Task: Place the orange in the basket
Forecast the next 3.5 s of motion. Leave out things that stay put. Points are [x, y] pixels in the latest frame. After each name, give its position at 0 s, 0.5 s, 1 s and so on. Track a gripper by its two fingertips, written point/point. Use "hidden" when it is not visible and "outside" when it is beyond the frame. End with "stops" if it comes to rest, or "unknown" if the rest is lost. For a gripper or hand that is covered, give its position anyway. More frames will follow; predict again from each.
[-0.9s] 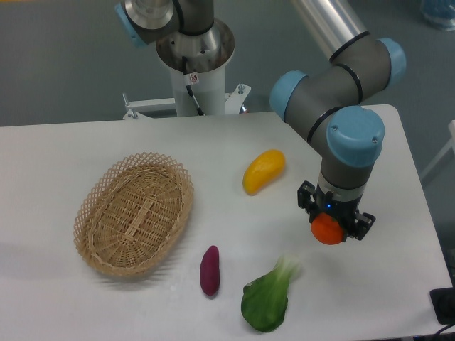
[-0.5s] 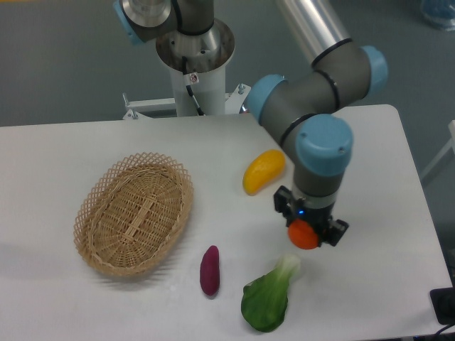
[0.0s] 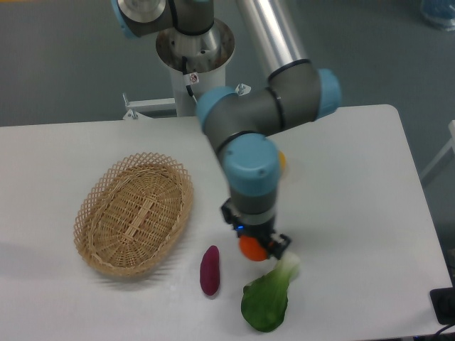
orange: [254, 244] [184, 237] [130, 229] stops
gripper: [267, 252]/[246, 237] [186, 253]/[170, 238] [130, 238]/[117, 223] [133, 238]/[110, 212] [159, 242]/[132, 218] [273, 234]/[236, 215] [352, 208]/[314, 187] [367, 216]/[329, 194]

